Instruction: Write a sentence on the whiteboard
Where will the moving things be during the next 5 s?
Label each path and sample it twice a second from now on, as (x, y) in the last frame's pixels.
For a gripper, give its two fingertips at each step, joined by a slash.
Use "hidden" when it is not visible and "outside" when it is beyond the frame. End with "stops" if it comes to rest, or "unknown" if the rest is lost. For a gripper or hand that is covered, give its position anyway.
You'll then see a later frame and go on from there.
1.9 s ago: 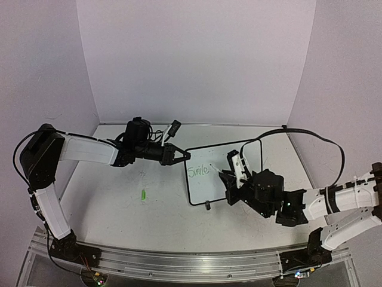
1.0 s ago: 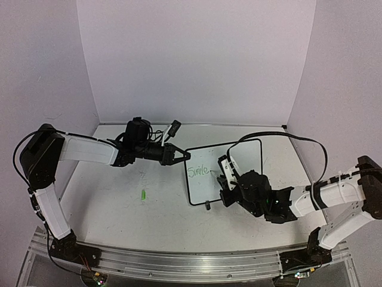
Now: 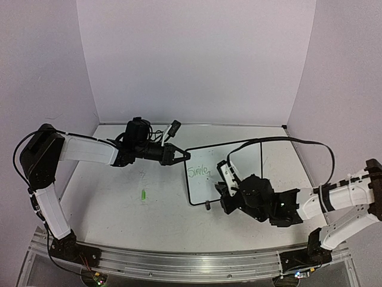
white marker with green tip: (218, 186) (225, 172) (224, 173) (223, 174) (222, 175) (222, 176) (223, 176) (223, 177) (223, 179) (225, 178) (231, 173)
right gripper: (215, 185)/(219, 183) (222, 172)/(225, 170) (221, 173)/(224, 171) (220, 173)/(224, 171) (219, 174)/(223, 172) (219, 175)/(222, 173) (220, 176)/(223, 173) (220, 177)/(224, 174) (220, 178)/(224, 176) (222, 177)/(226, 175) (228, 174)/(231, 171)

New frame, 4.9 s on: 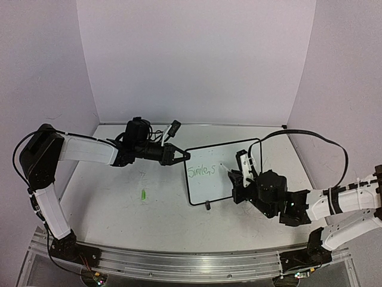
white marker with green tip: (232, 173) (229, 175) (228, 175) (226, 172) (226, 171) (225, 172) (224, 175) (224, 178) (225, 178) (225, 175) (224, 176)
right gripper: (228, 173)/(232, 170) (226, 175)/(229, 173) (225, 175)/(229, 173) (224, 172)/(227, 169) (223, 170)/(227, 168) (223, 172)/(226, 170) (222, 175)/(225, 172) (221, 178)/(225, 175) (222, 178)/(226, 176) (222, 175)/(226, 173) (221, 176)/(224, 173)

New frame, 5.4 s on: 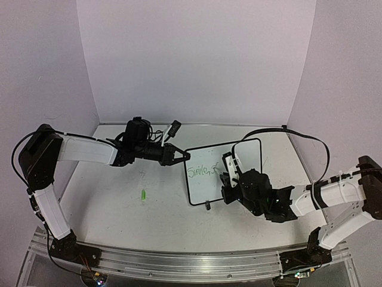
white marker with green tip: (223, 176) (225, 176) (230, 176) (230, 175) (228, 174) (228, 176) (229, 178) (230, 177) (230, 176) (230, 176) (232, 173)
right gripper: (220, 176)/(223, 173) (222, 176)/(226, 173) (227, 176)/(231, 173) (227, 174)/(230, 172) (225, 174)/(229, 172) (225, 176)/(229, 174) (226, 177)/(230, 175) (227, 176)/(231, 174) (227, 175)/(231, 173) (227, 176)/(231, 173) (229, 173)/(233, 170)

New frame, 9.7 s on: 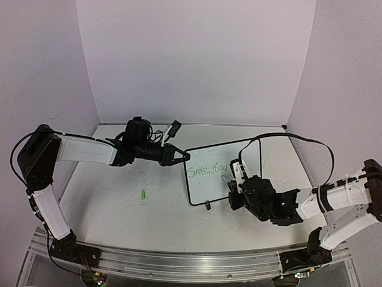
white marker with green tip: (230, 184) (245, 170) (242, 172) (241, 173) (240, 172) (239, 170) (239, 169) (239, 170) (238, 173) stops
right gripper: (228, 184)/(232, 181) (242, 170)/(246, 167) (239, 172)/(243, 170) (238, 173)/(241, 170) (237, 172)/(241, 170) (237, 170)/(241, 167) (237, 169)/(240, 167) (236, 170)/(240, 168) (236, 173)/(239, 171) stops

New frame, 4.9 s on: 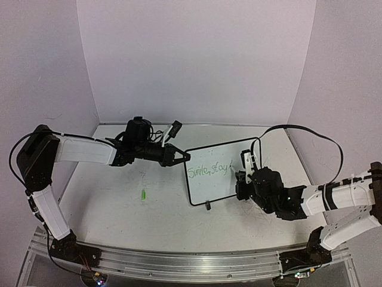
white marker with green tip: (238, 174) (238, 175) (238, 176) (238, 176) (242, 171) (242, 170) (242, 173) (242, 176) (242, 175) (243, 173) (245, 168)
right gripper: (235, 173)/(239, 171) (235, 174)/(239, 172) (235, 175)/(239, 173) (235, 176)/(239, 173) (240, 171)/(243, 169) (240, 170)/(243, 168) (240, 172)/(243, 170) (239, 175)/(243, 173) (239, 175)/(243, 172) (241, 173)/(244, 170) (243, 168)/(246, 165)

